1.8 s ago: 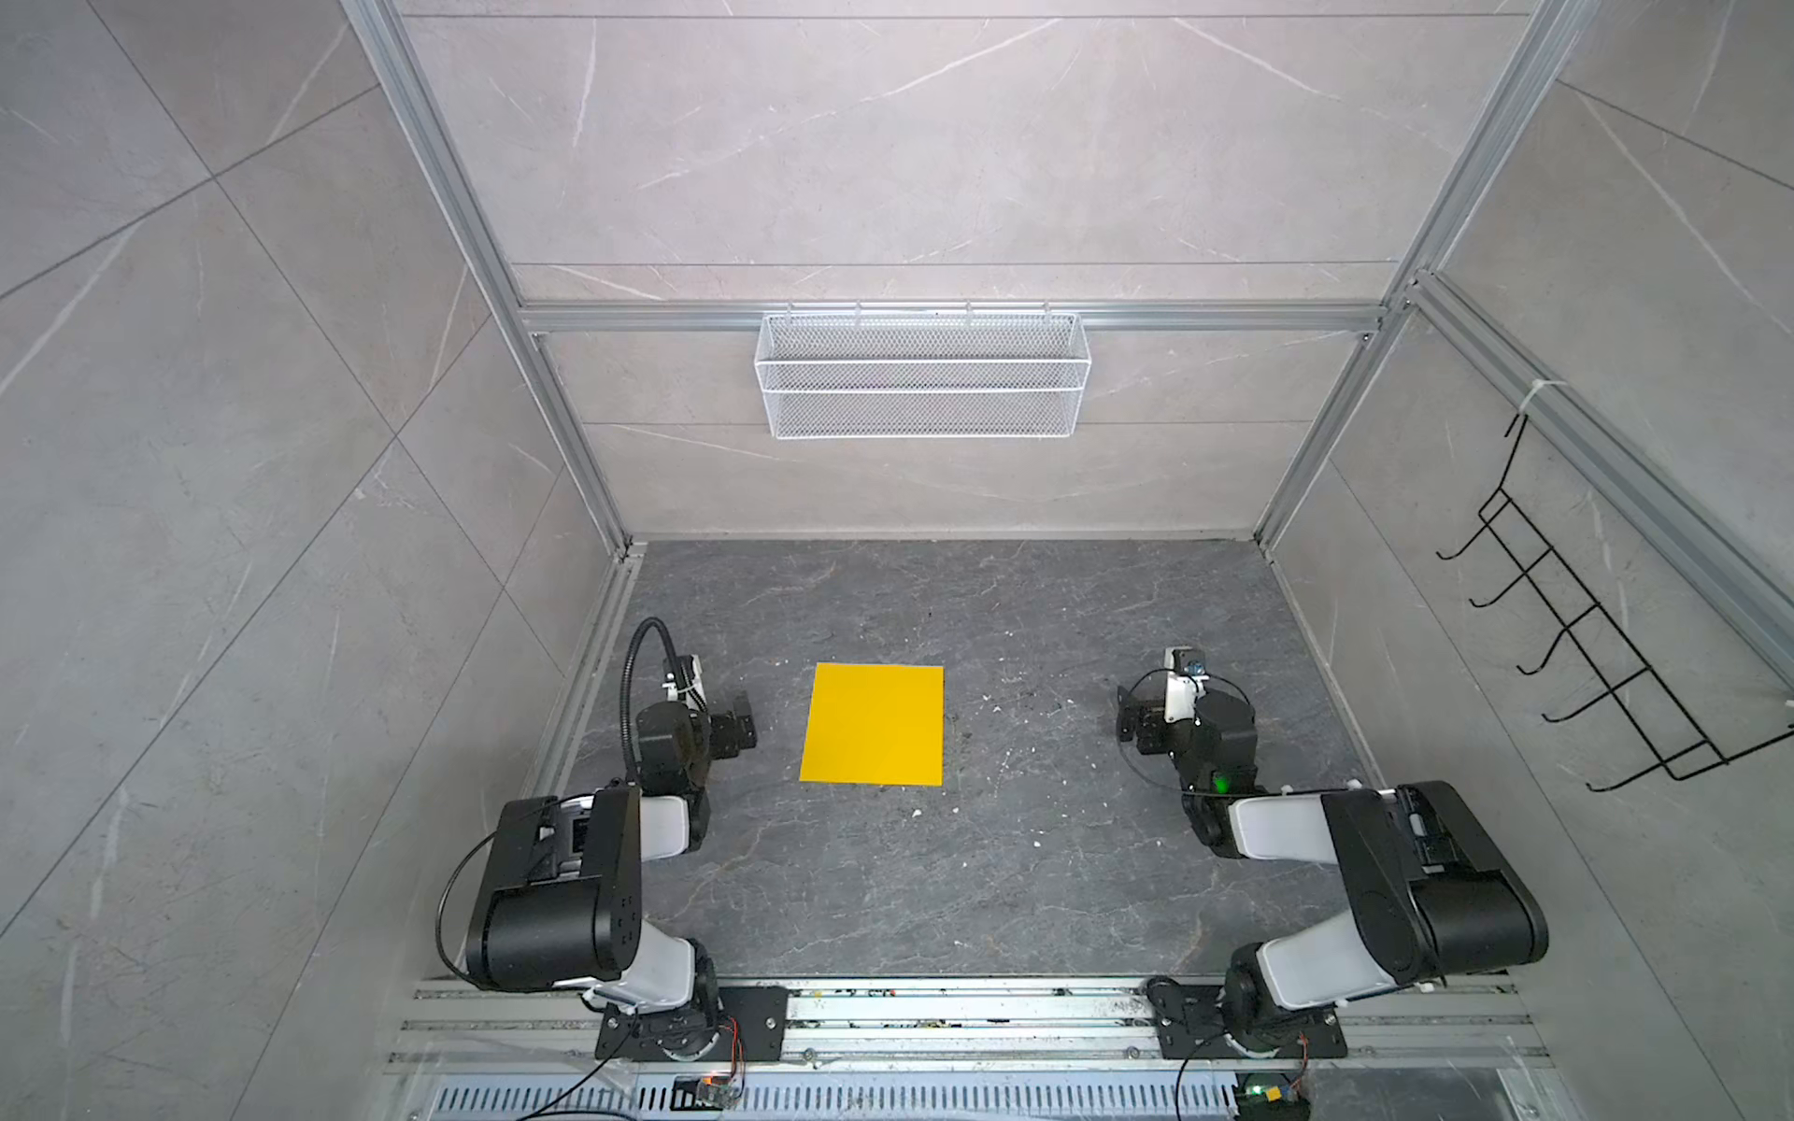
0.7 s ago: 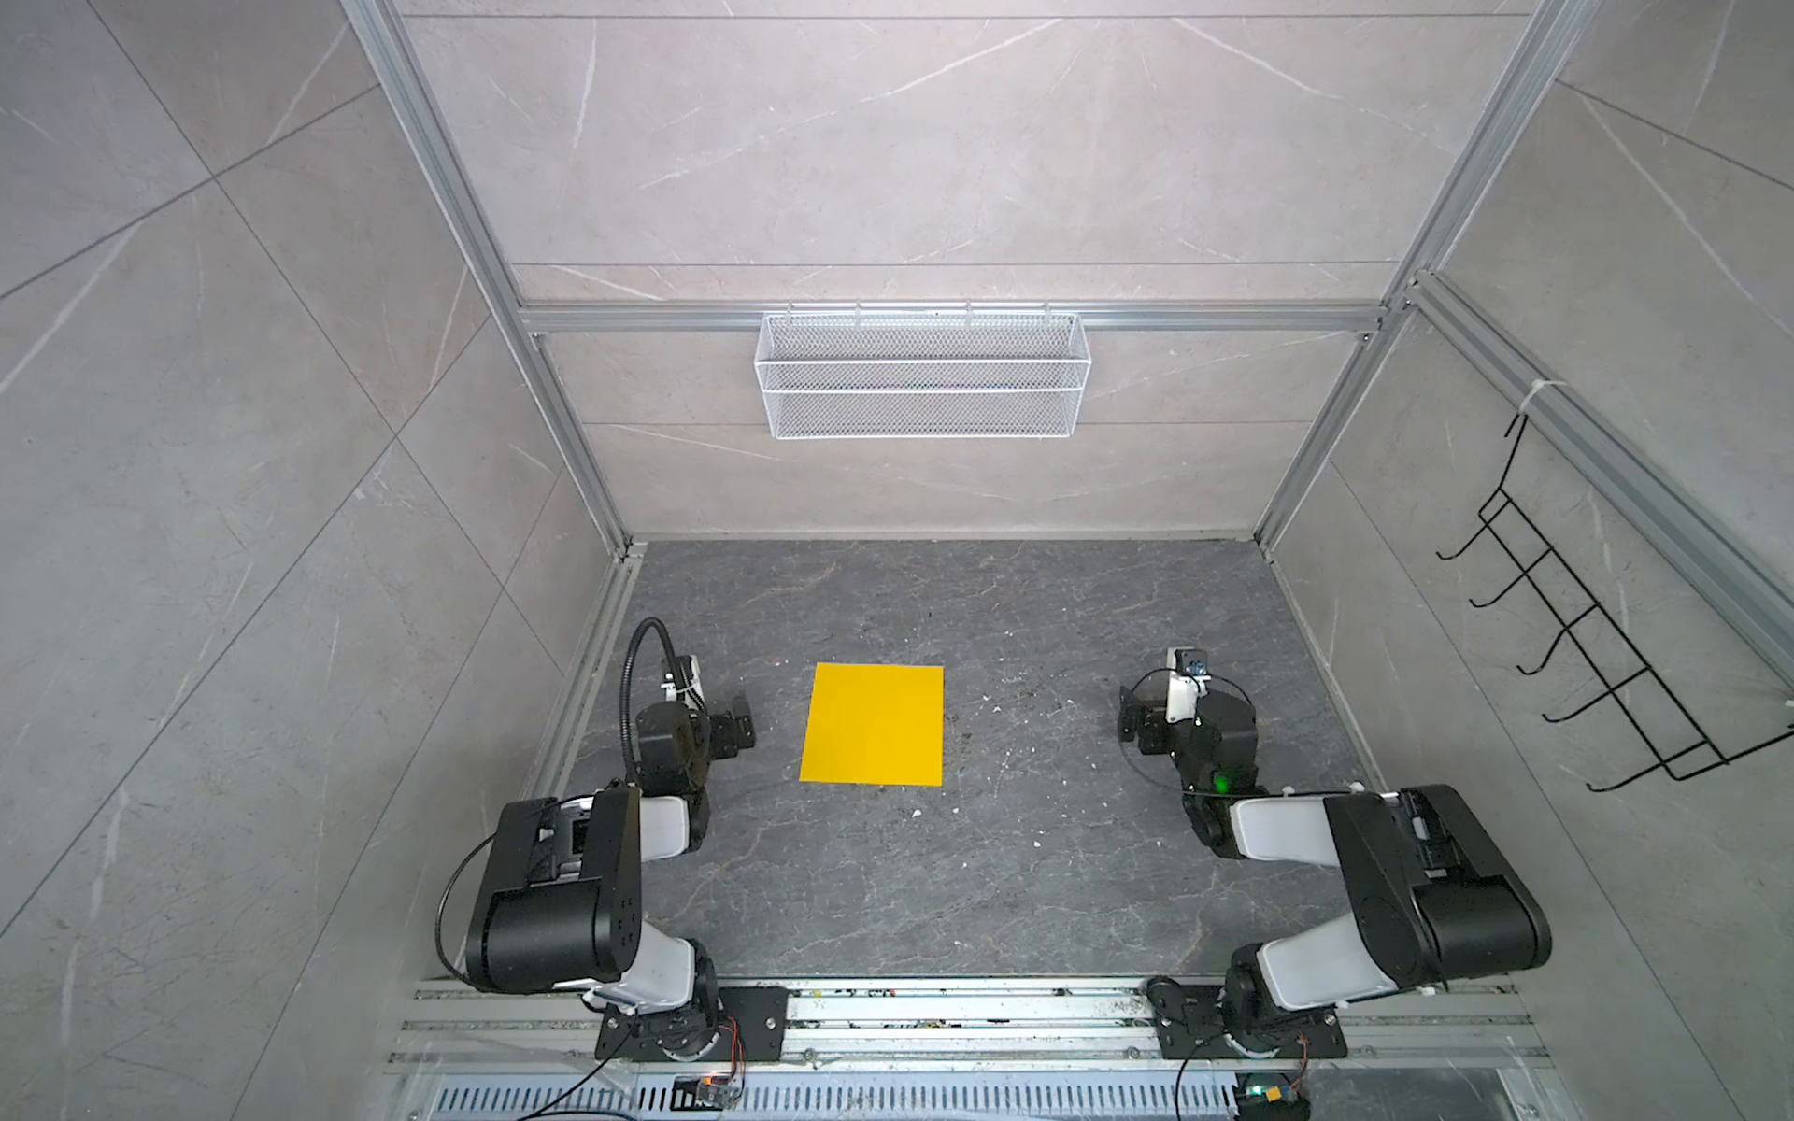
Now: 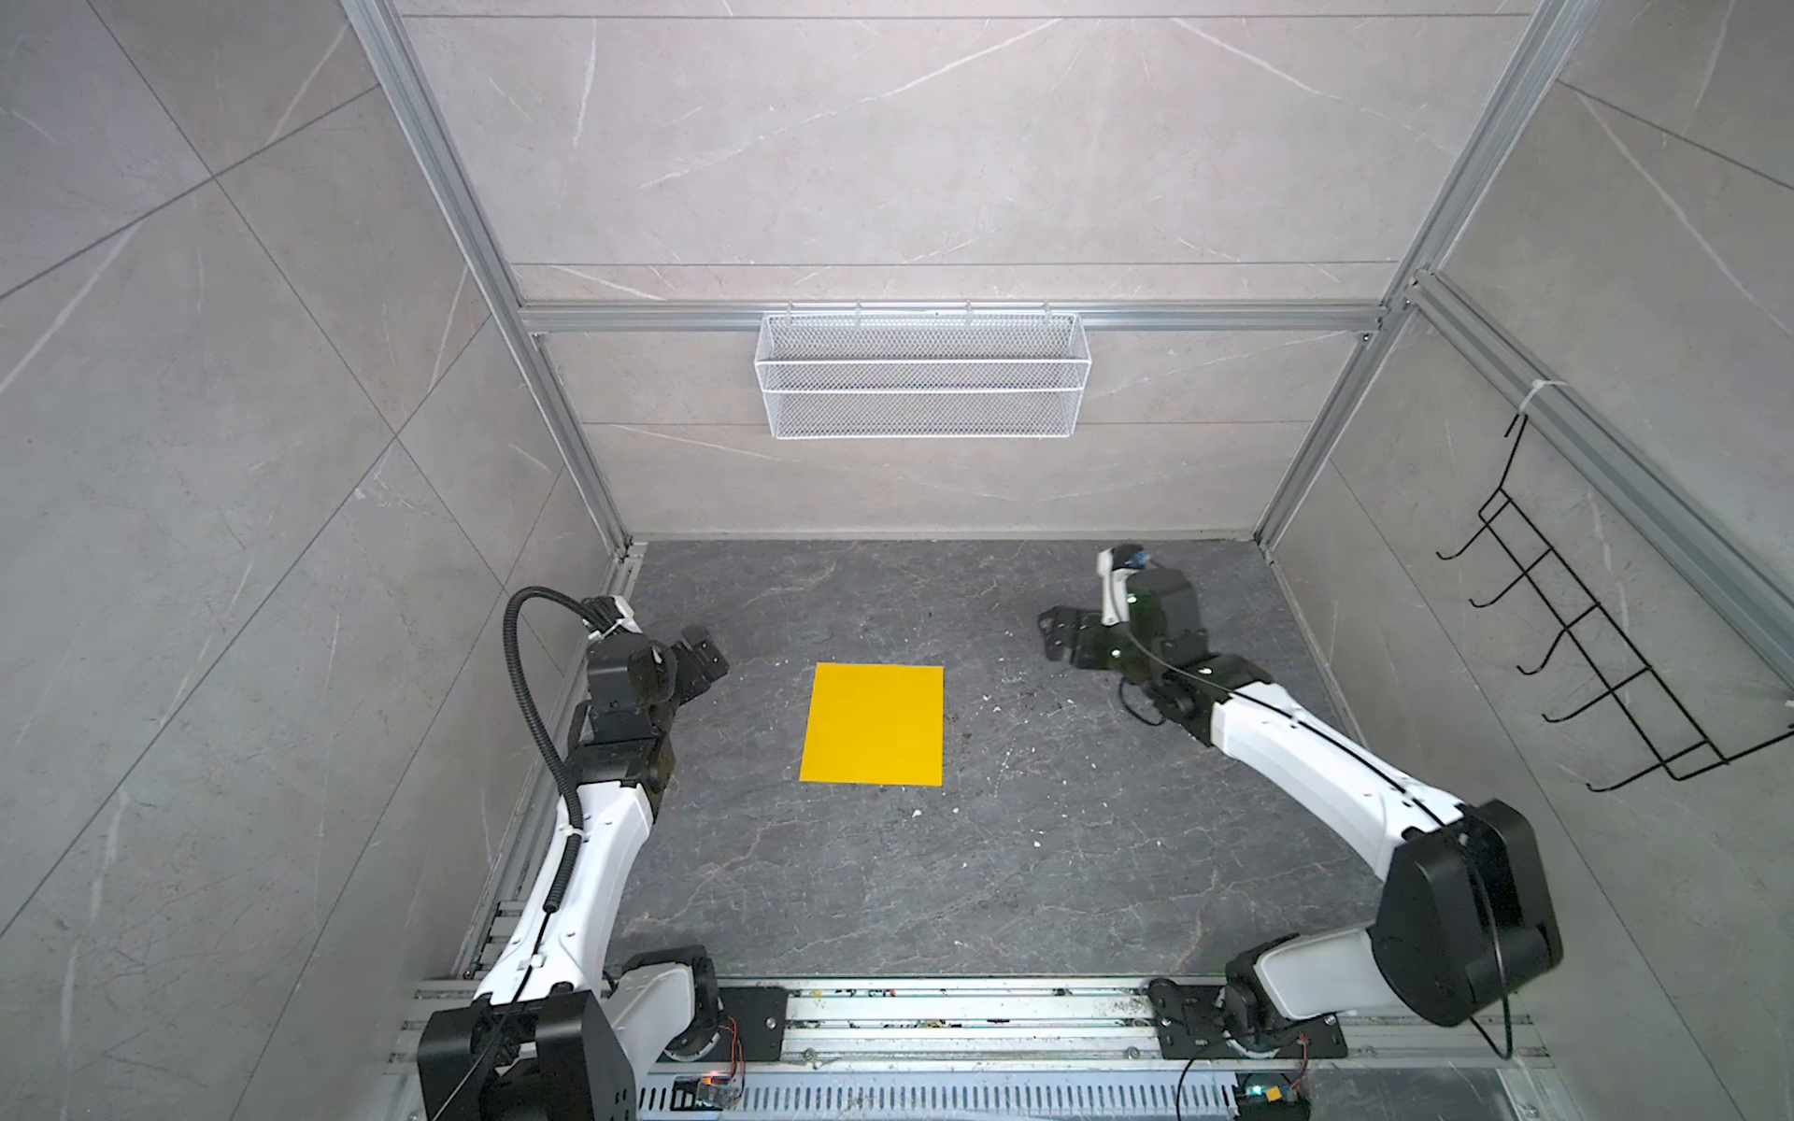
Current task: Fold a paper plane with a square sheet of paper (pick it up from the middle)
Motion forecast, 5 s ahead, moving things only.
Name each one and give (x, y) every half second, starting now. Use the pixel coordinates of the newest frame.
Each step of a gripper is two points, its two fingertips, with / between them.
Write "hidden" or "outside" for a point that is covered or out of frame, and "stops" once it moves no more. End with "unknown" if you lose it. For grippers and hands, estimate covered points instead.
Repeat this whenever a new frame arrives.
yellow paper sheet: (875, 723) (875, 723) (875, 723) (886, 737) (902, 760) stops
left gripper: (706, 636)/(726, 670) (726, 653)/(743, 689) (726, 659)/(746, 695) (728, 656)/(748, 693) (787, 665)/(800, 699) (907, 719)/(829, 721) (945, 743)/(848, 733) (955, 754)/(863, 741) (949, 753)/(864, 744) (939, 751)/(866, 745) (935, 751)/(866, 745)
right gripper: (1043, 614)/(1048, 659) (877, 695)/(889, 740) (821, 709)/(841, 751) (840, 735)/(860, 777) (875, 744)/(893, 791) (957, 714)/(960, 759) (980, 705)/(980, 751) (984, 704)/(984, 752) (983, 708)/(983, 755) (975, 723)/(975, 757) (961, 745)/(963, 763)

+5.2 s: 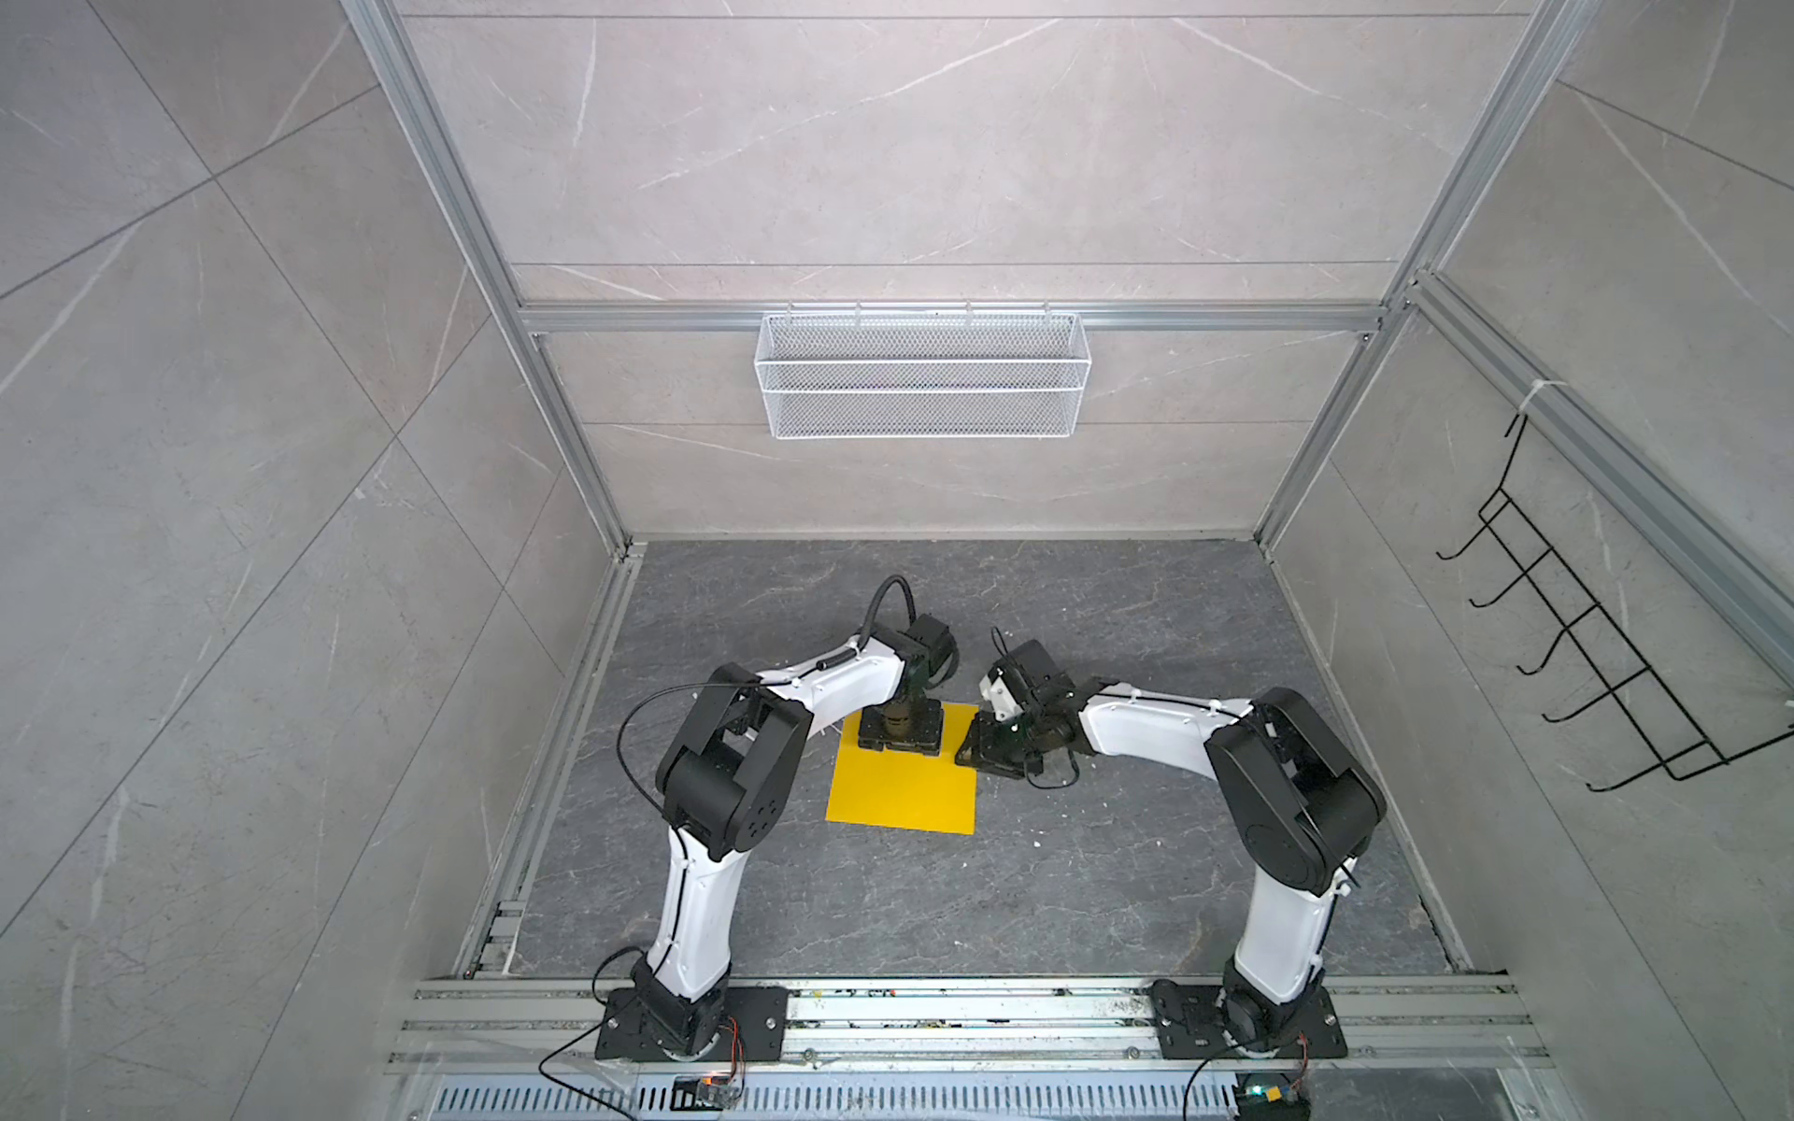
yellow paper sheet: (905, 765) (903, 759) (900, 757) (896, 757) (902, 755) (942, 745) (947, 755) (933, 771) stops
left gripper: (933, 751)/(866, 745) (933, 737)/(863, 748) (928, 729)/(875, 748) (921, 730)/(878, 748) (911, 735)/(888, 745) (939, 723)/(928, 729) (940, 731)/(934, 736) (921, 752)/(916, 757) stops
right gripper: (956, 754)/(959, 765) (947, 754)/(950, 759) (939, 748)/(942, 757) (931, 745)/(933, 753) (940, 735)/(942, 744) (983, 699)/(986, 708) (979, 711)/(982, 719) (968, 740)/(971, 748) (959, 740)/(961, 748) (945, 751)/(947, 759) (936, 754)/(939, 762)

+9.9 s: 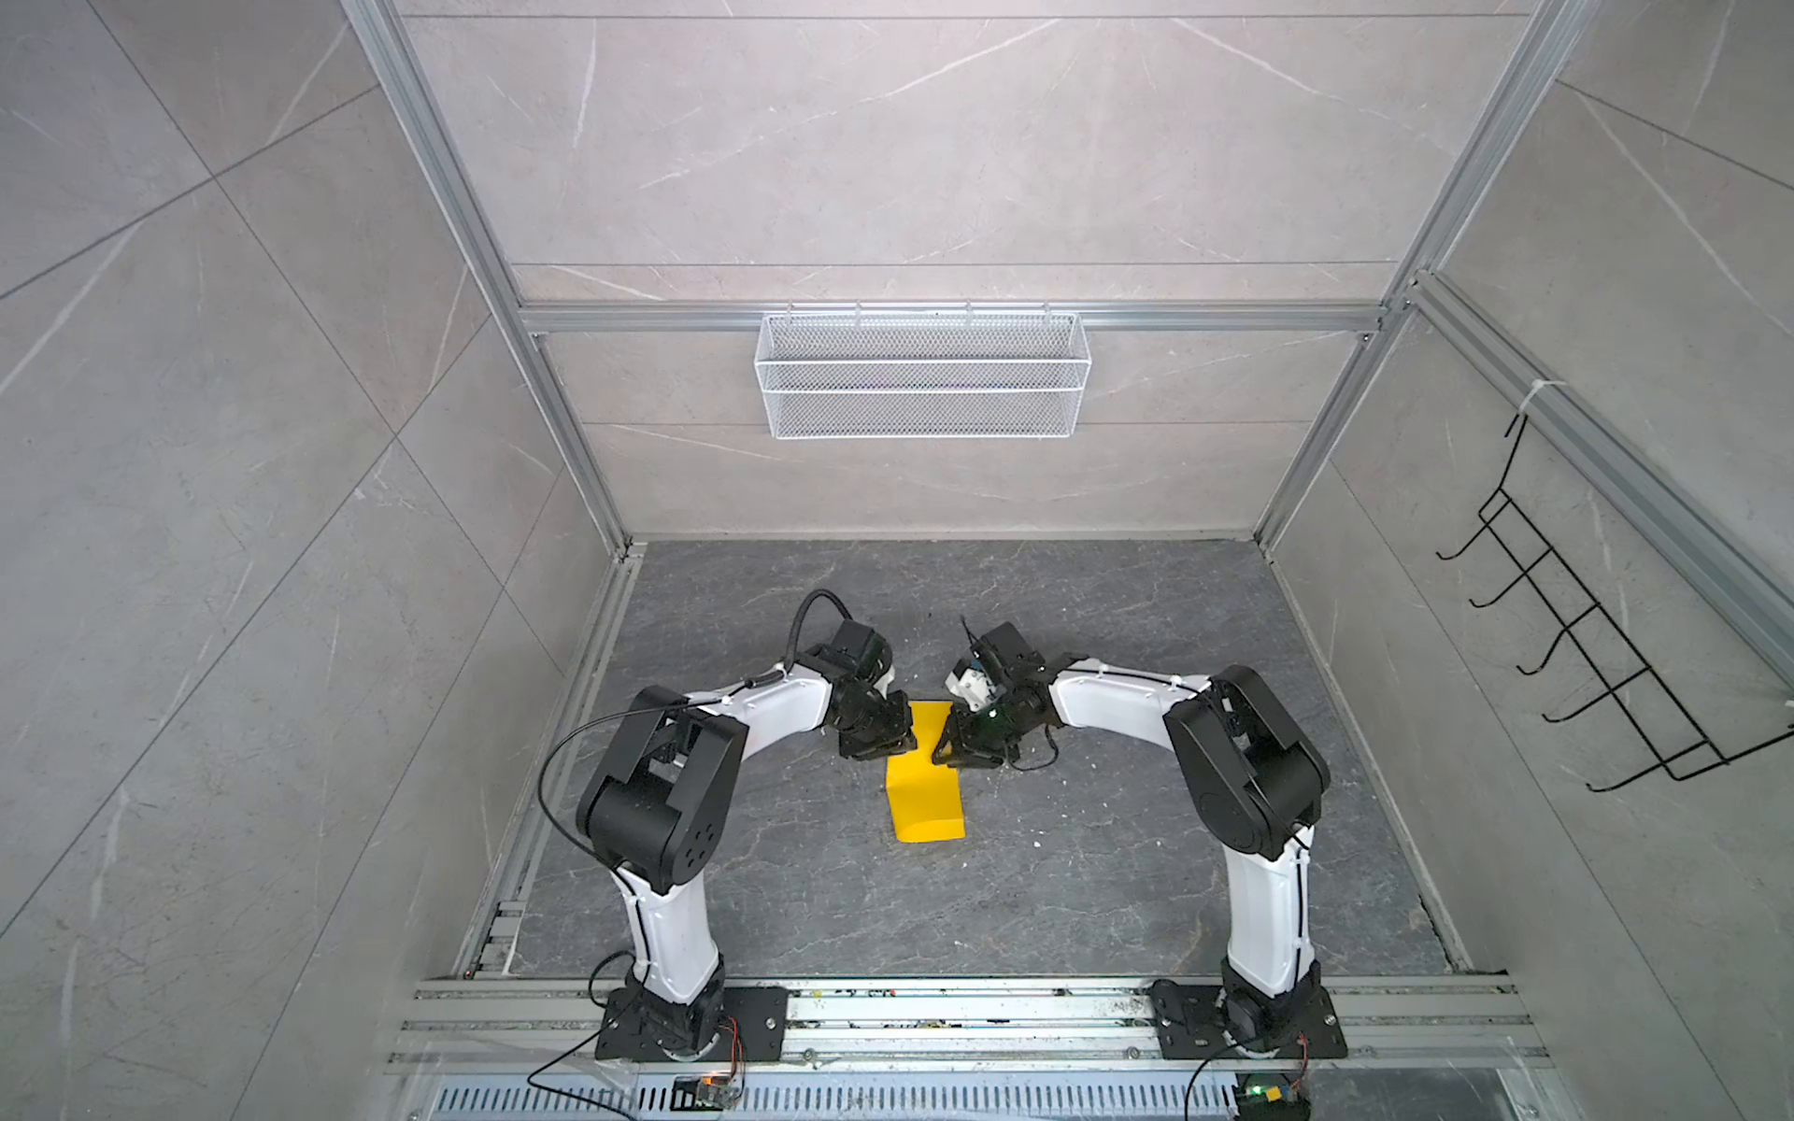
left gripper: (917, 743)/(911, 751) (897, 757)/(891, 762) (911, 731)/(905, 740) (899, 737)/(893, 744) (886, 731)/(880, 737) (914, 717)/(908, 723) (903, 720)/(897, 726) (913, 748)/(907, 754) (910, 795)/(904, 803) (907, 809)/(901, 814) (910, 795)/(904, 801)

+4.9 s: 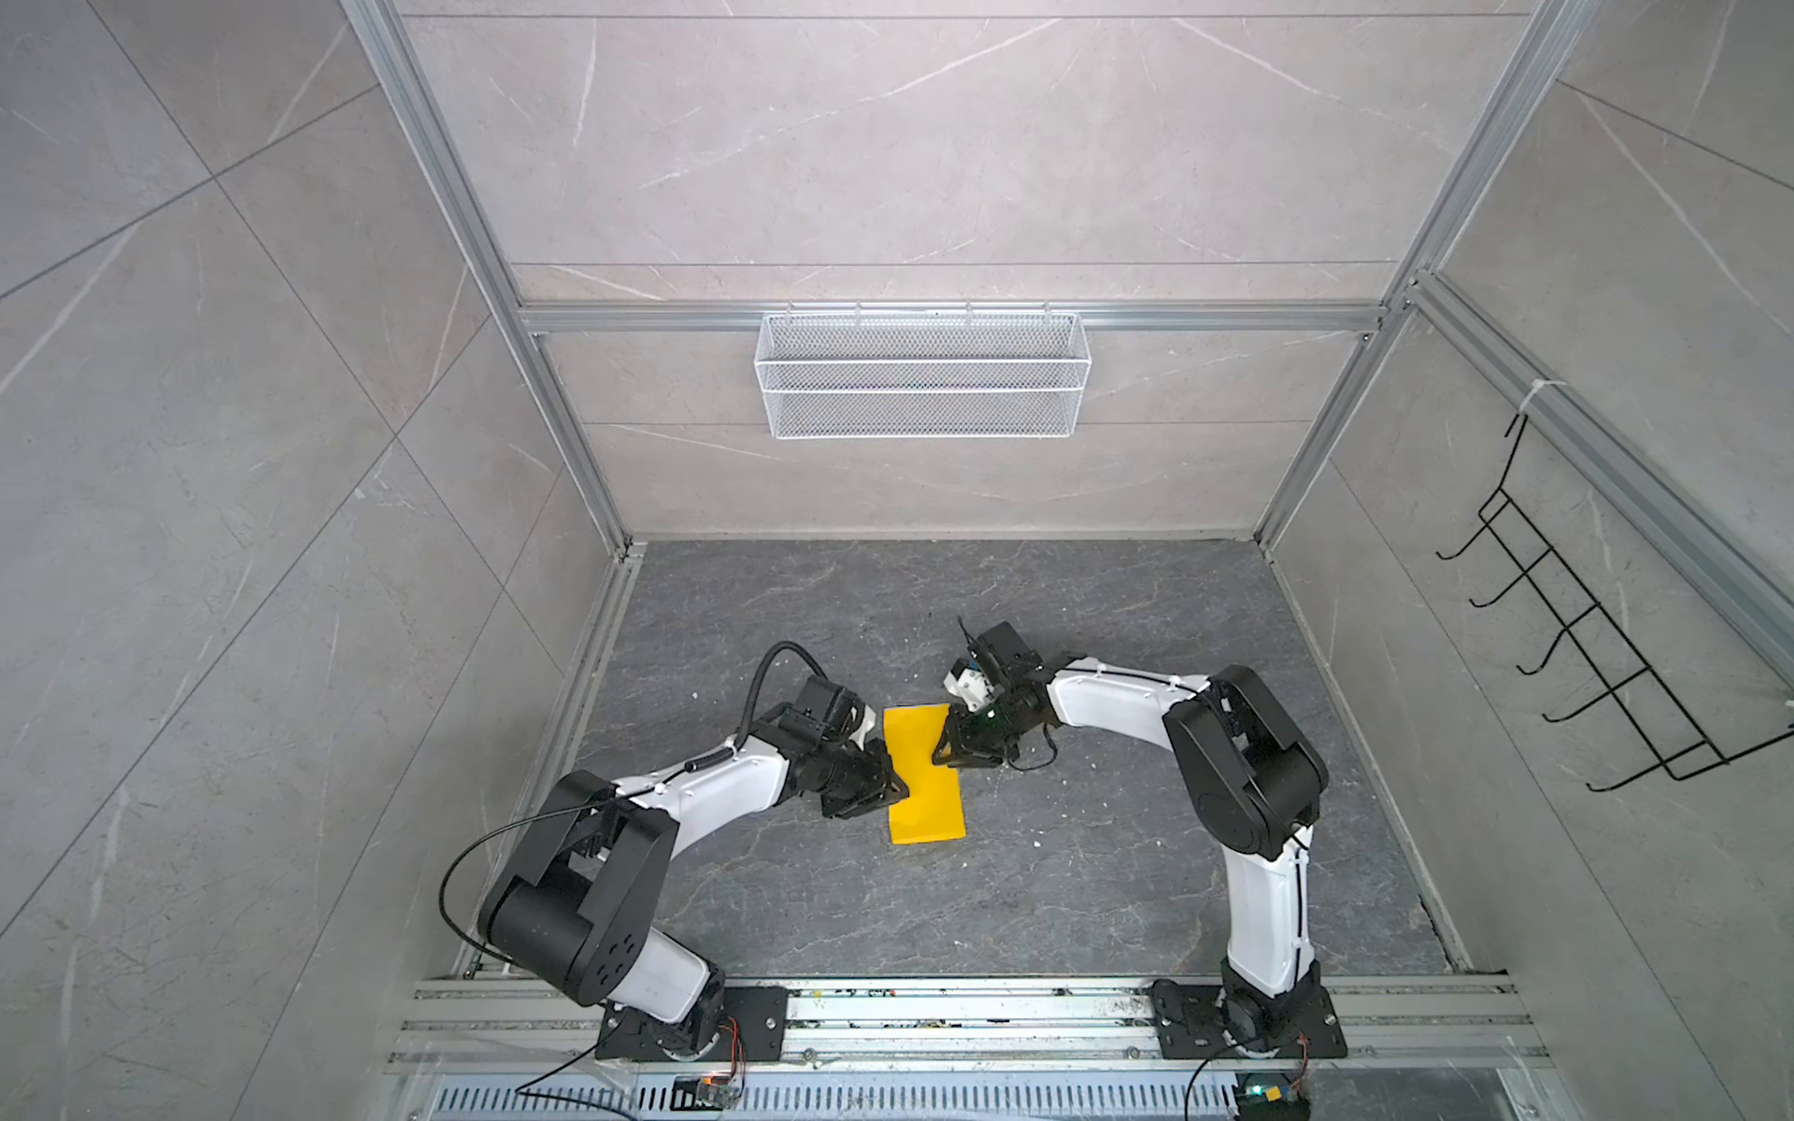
left gripper: (911, 793)/(905, 799) (905, 802)/(900, 810) (903, 806)/(898, 814) (906, 817)/(900, 824) (905, 830)/(900, 835) (904, 797)/(899, 803) (903, 765)/(898, 770) stops
right gripper: (931, 754)/(933, 762) (931, 754)/(933, 762) (931, 754)/(933, 762) (931, 754)/(933, 762) (931, 754)/(933, 762) (927, 746)/(931, 754) (924, 739)/(929, 745) (921, 754)/(926, 761) (914, 789)/(918, 797) (893, 798)/(899, 807) (888, 807)/(894, 815)

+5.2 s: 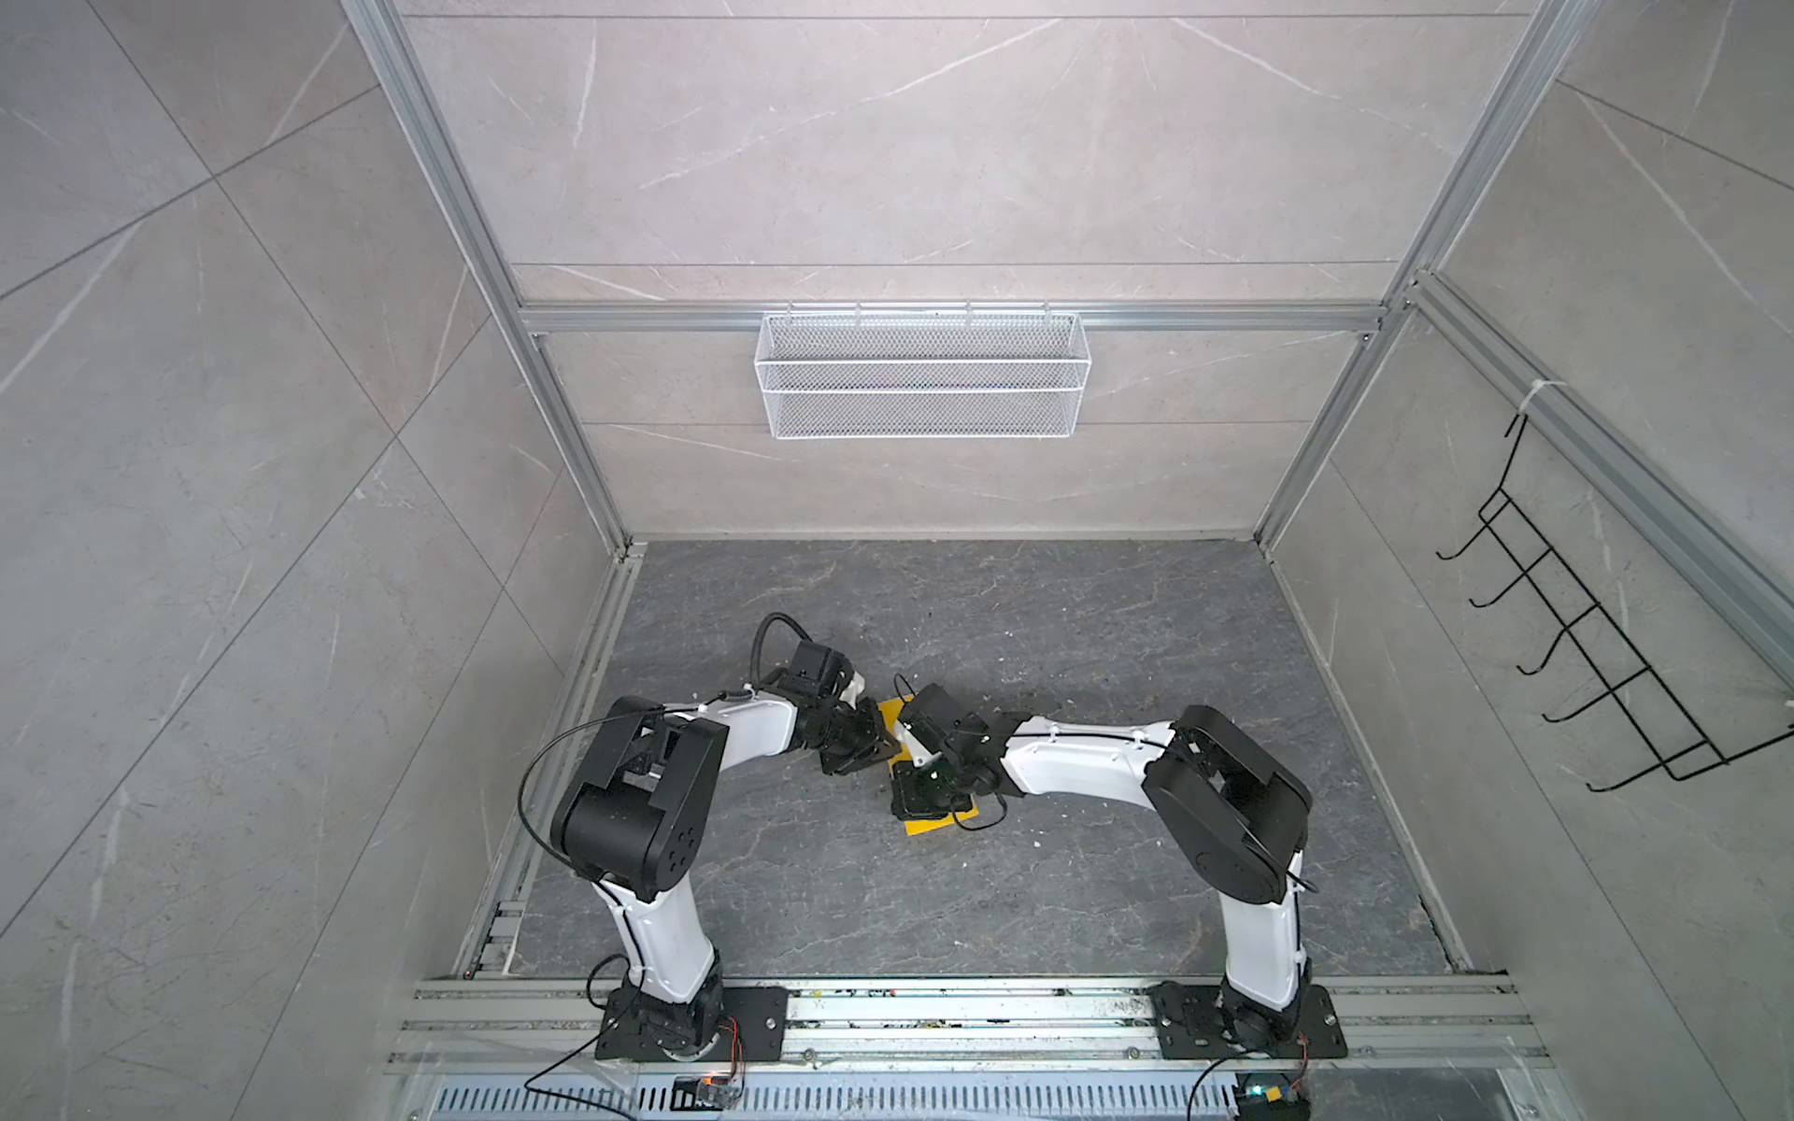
right gripper: (891, 810)/(897, 818) (894, 790)/(898, 799) (897, 771)/(900, 779) (902, 771)/(905, 779) (907, 771)/(910, 779) (910, 771)/(913, 779) (907, 773)/(910, 781) (909, 775)/(912, 784) (916, 787)/(920, 796) (925, 805)/(930, 814) (934, 823)/(940, 832)

